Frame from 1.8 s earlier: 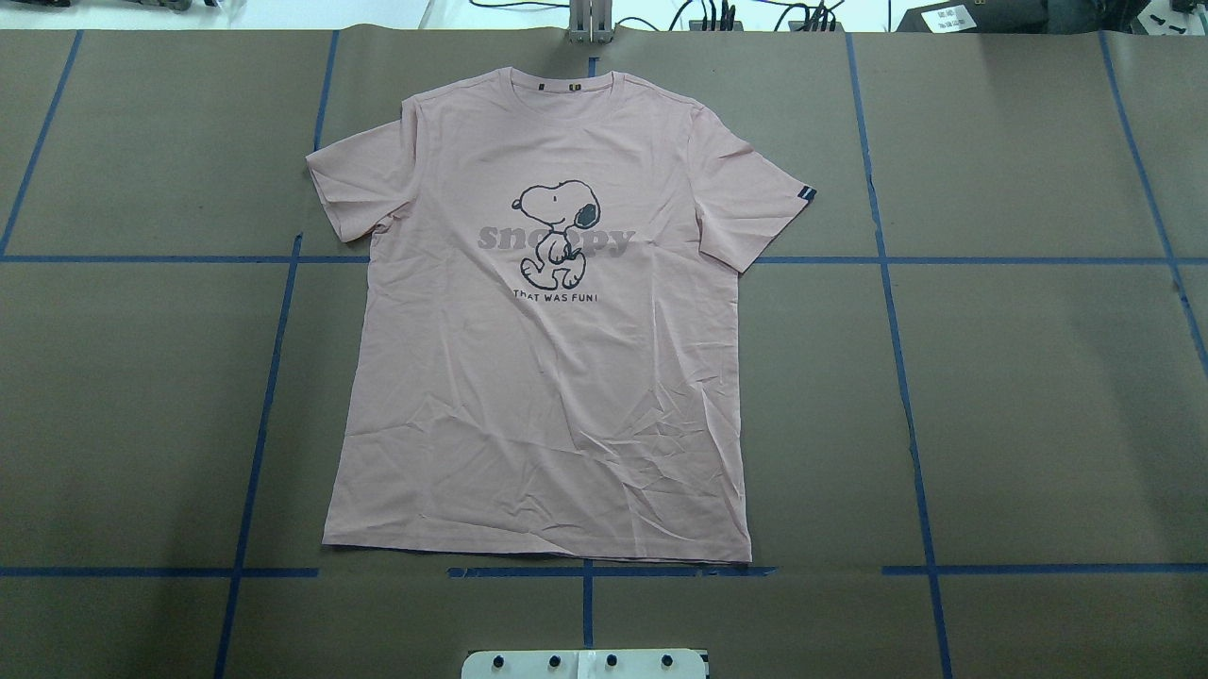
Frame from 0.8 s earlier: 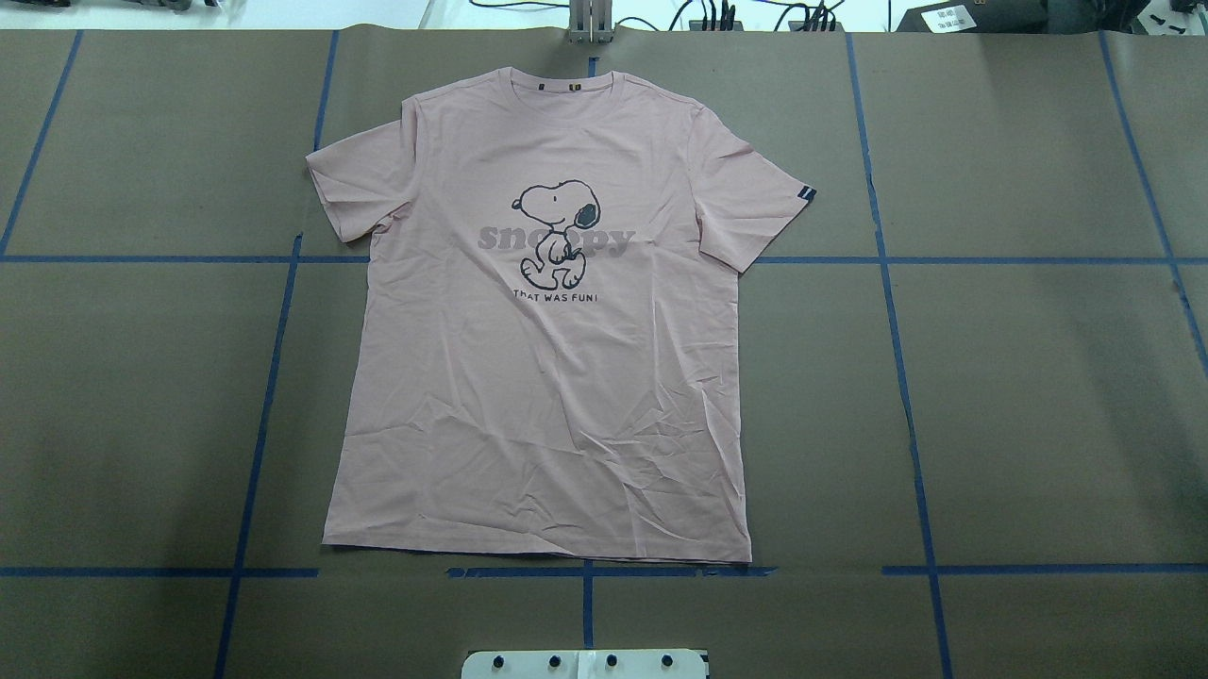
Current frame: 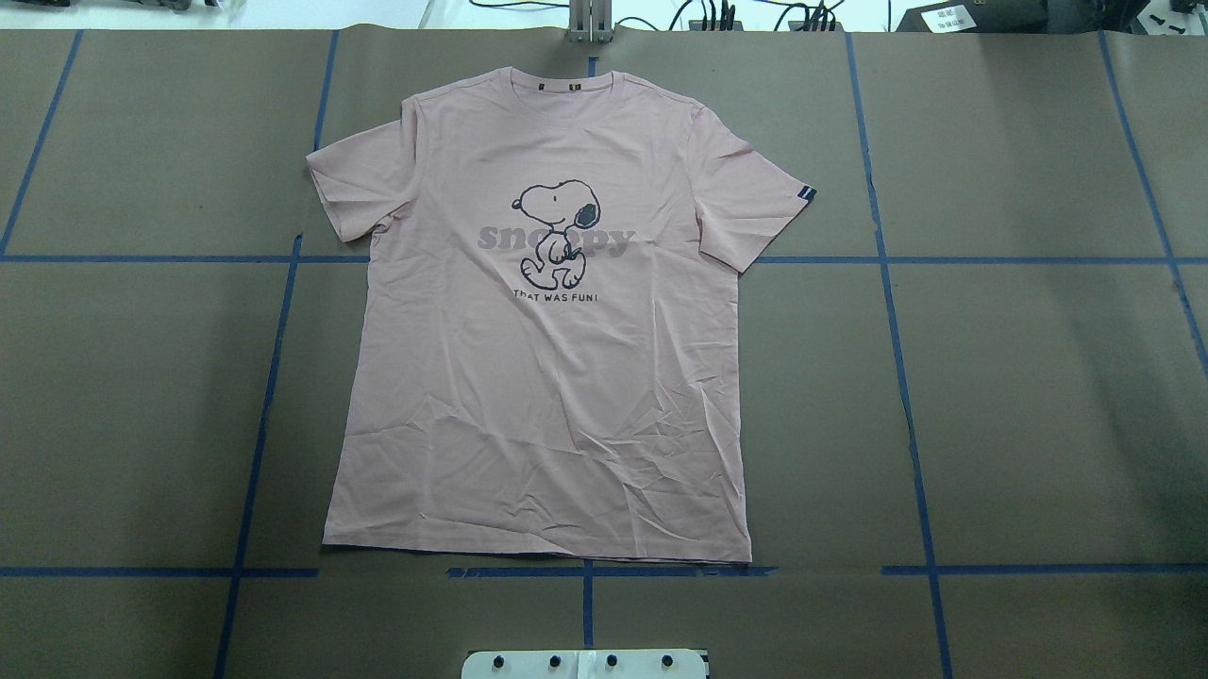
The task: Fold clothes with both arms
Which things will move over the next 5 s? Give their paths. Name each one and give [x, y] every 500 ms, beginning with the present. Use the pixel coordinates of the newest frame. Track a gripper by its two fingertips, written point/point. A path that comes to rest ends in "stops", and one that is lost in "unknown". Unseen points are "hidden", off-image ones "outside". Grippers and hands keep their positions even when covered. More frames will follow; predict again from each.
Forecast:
robot's left gripper: outside outside/[10, 106] outside/[25, 109] stops
robot's right gripper: outside [1069, 108]/[1138, 108] [898, 110]/[957, 120] [820, 150]/[868, 158] [788, 172]/[831, 179] [784, 177]/[821, 182] [788, 182]/[819, 186] [800, 184]/[801, 184] [753, 162]/[755, 163] [676, 160]/[678, 161] [653, 162]/[655, 163]

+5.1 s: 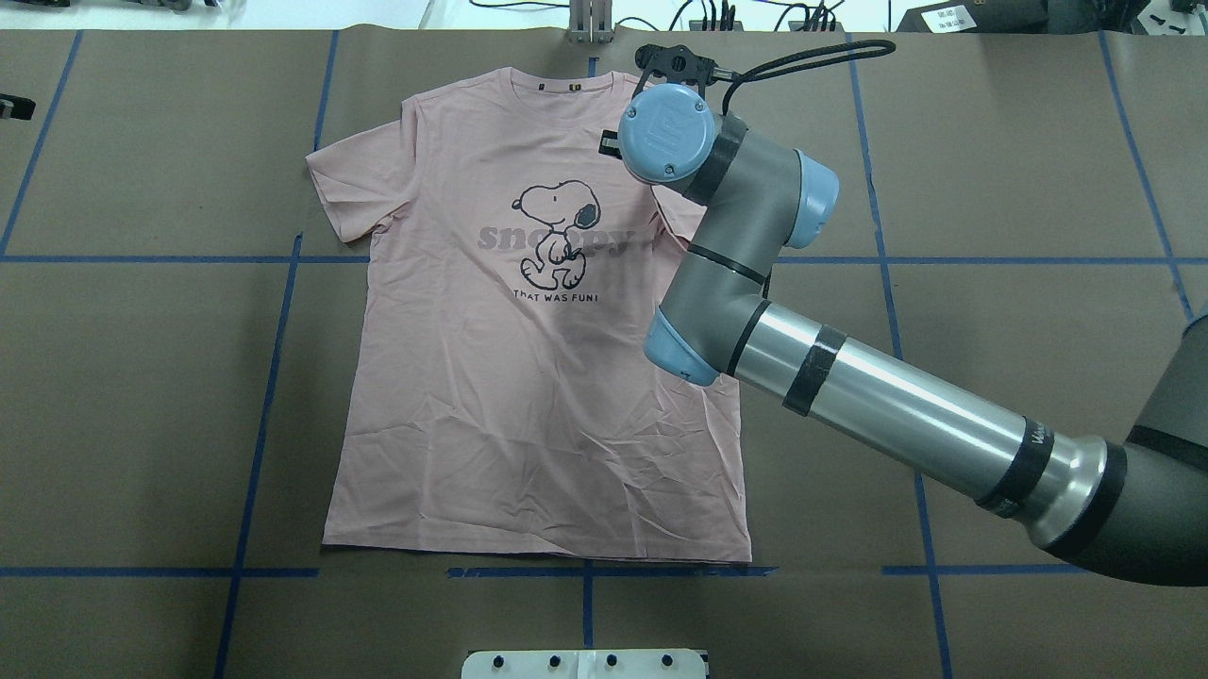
robot's left gripper: outside/[31, 109] outside/[53, 119] [87, 107]/[144, 133] [217, 139]/[263, 145] [292, 165]/[328, 168] [305, 165]/[334, 167] [306, 162]/[326, 164] [328, 153]/[328, 153] [386, 134]/[386, 134] [459, 155]/[460, 155] [440, 156]/[479, 160]
robot's right gripper: [648, 160]/[650, 161] [632, 138]/[675, 148] [713, 89]/[782, 91] [891, 52]/[958, 46] [918, 53]/[985, 46] [919, 56]/[986, 49] [920, 57]/[987, 50] [919, 59]/[986, 52] [917, 62]/[984, 55] [914, 66]/[980, 60] [866, 88]/[934, 84]

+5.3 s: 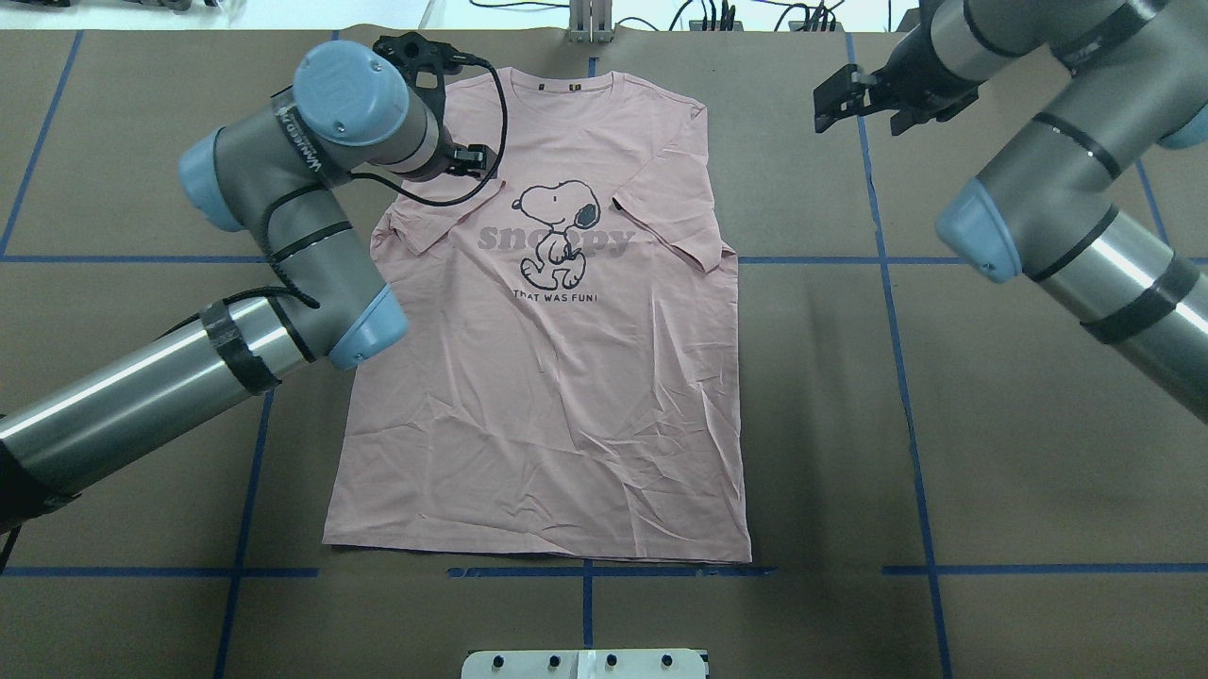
robot's left gripper: [414, 167]/[475, 175] [367, 252]/[436, 259] [332, 428]/[403, 429] [316, 529]/[365, 524] [321, 538]/[359, 533] [323, 540]/[355, 536] [330, 540]/[358, 537] [351, 536]/[352, 536] [359, 534]/[361, 534] stops
robot's right gripper: [813, 134]/[883, 137] [718, 313]/[796, 326] [697, 464]/[776, 481] [694, 497]/[773, 513] [692, 499]/[771, 514] [692, 499]/[771, 514] [692, 498]/[772, 513] [694, 509]/[768, 525] [706, 542]/[757, 558] [714, 544]/[755, 556] [728, 539]/[744, 543]

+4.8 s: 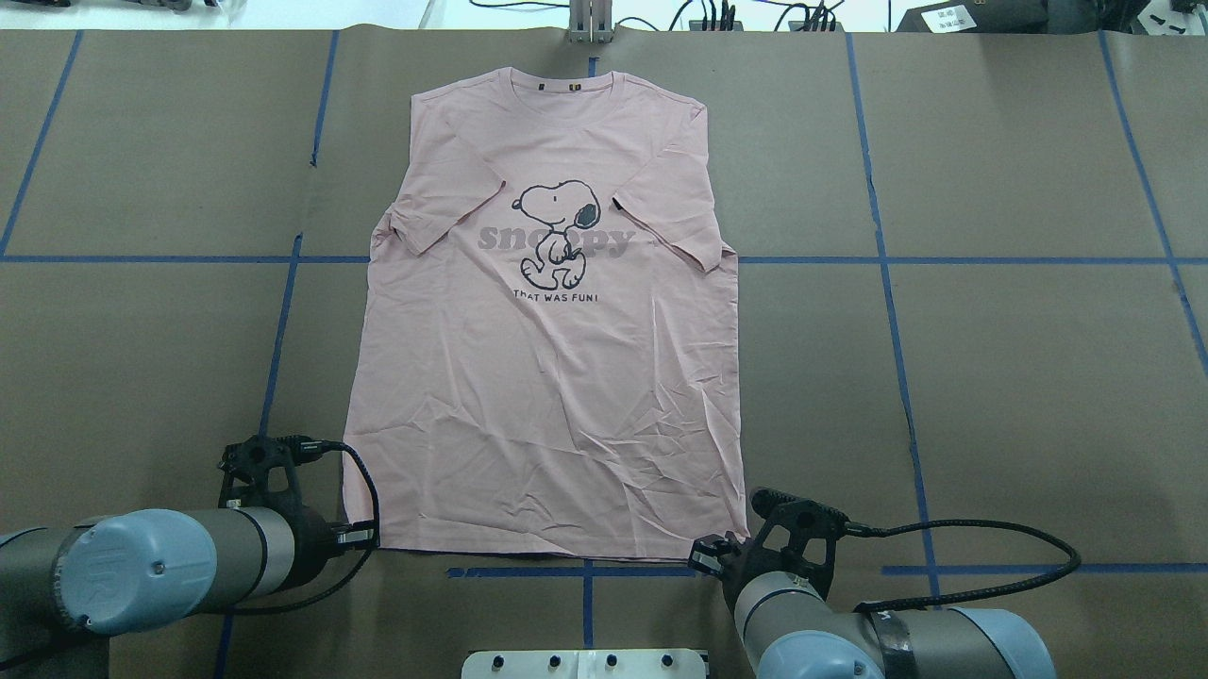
pink Snoopy T-shirt: [549, 326] [549, 326] [549, 326] [562, 378] [562, 413] [562, 347] [556, 320] [559, 315] stops
robot's left gripper: [361, 533]/[363, 533] [365, 532]/[366, 532] [366, 531]/[367, 531] [327, 555]/[328, 554] [264, 520]/[266, 520] [289, 328]/[291, 328] [323, 234]/[325, 234] [355, 215]/[357, 215] [367, 211]/[368, 211] [369, 207]/[371, 207] [313, 211]/[373, 223]
robot's right gripper: [725, 539]/[745, 545] [735, 539]/[742, 542] [743, 534]/[743, 534] [803, 548]/[803, 548] [860, 546]/[860, 546] [818, 403]/[819, 403] [770, 263]/[770, 263] [758, 200]/[758, 200] [741, 198]/[741, 198] [734, 200]/[744, 201] [724, 185]/[777, 184]

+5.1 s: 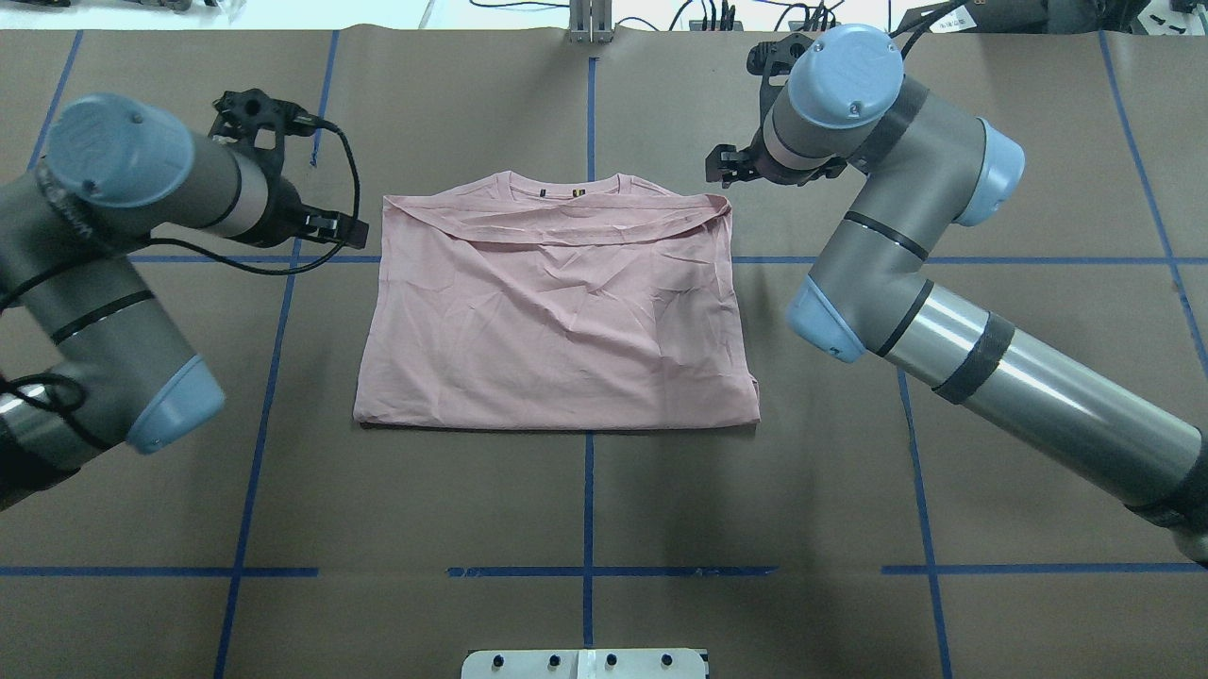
pink Snoopy T-shirt: [557, 309] [557, 309] [557, 309] [557, 309] [557, 308] [543, 298] [506, 266] [469, 235] [451, 221] stops
robot's left gripper: [292, 226]/[360, 240] [313, 342]/[360, 341] [352, 391]/[390, 389] [361, 403]/[390, 402] [372, 402]/[373, 402] [335, 328]/[336, 328] [325, 188]/[326, 188] [291, 119]/[291, 119] [262, 114]/[298, 128] [247, 115]/[307, 138] [248, 114]/[309, 137]
robot's right gripper: [728, 183]/[790, 181] [735, 184]/[804, 181] [738, 185]/[806, 182] [740, 186]/[808, 182] [739, 185]/[808, 182] [741, 184]/[809, 181] [741, 184]/[810, 181] [739, 184]/[808, 182] [690, 172]/[749, 179] [613, 171]/[651, 180] [586, 200]/[622, 208]

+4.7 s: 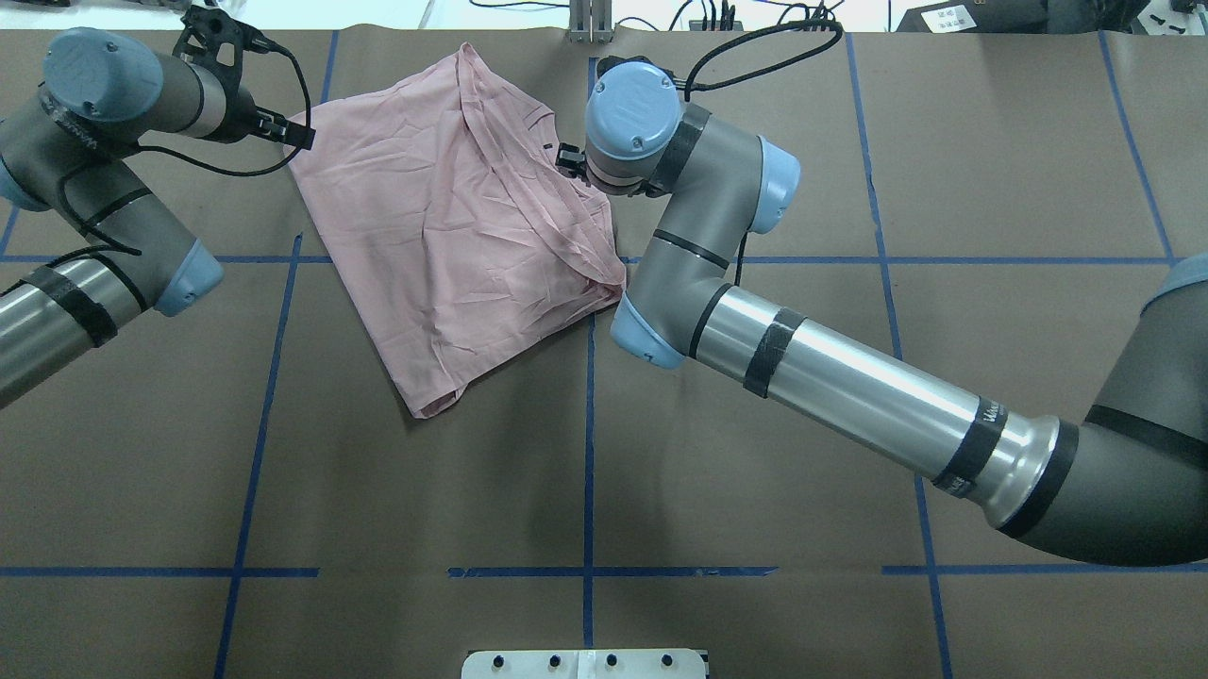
pink Snoopy T-shirt: [451, 221] [451, 221] [451, 221] [451, 221] [451, 221] [460, 225] [501, 250] [552, 287] [564, 294] stops
robot's right gripper: [592, 182]/[630, 191] [590, 210]/[623, 216] [598, 219]/[620, 223] [597, 225]/[614, 227] [602, 229]/[606, 229] [607, 229]/[608, 230] [650, 271]/[651, 271] [693, 350]/[695, 350] [686, 370]/[721, 370] [636, 384]/[705, 374] [639, 406]/[667, 396]

